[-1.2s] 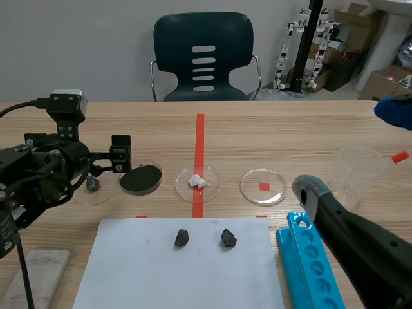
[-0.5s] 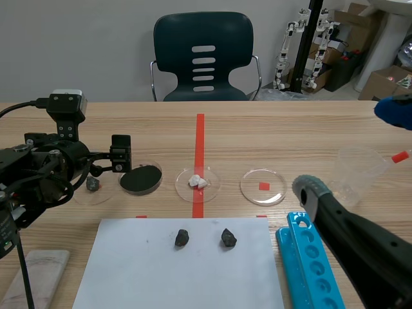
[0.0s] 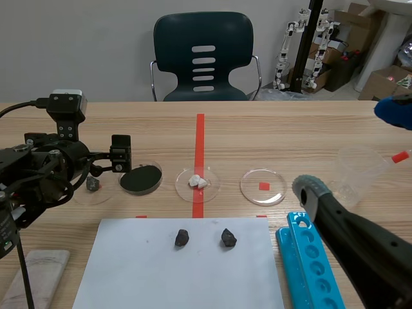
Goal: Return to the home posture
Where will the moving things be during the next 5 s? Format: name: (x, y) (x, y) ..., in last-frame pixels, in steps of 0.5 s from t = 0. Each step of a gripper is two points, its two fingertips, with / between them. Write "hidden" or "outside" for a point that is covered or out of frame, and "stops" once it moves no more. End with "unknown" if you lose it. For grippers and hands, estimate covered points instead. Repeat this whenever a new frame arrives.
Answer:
robot's left gripper: (73, 145)/(121, 145) (79, 145)/(128, 153) (75, 139)/(135, 171) (56, 149)/(136, 210) (32, 168)/(115, 251) (33, 169)/(116, 252) (25, 166)/(109, 239) stops

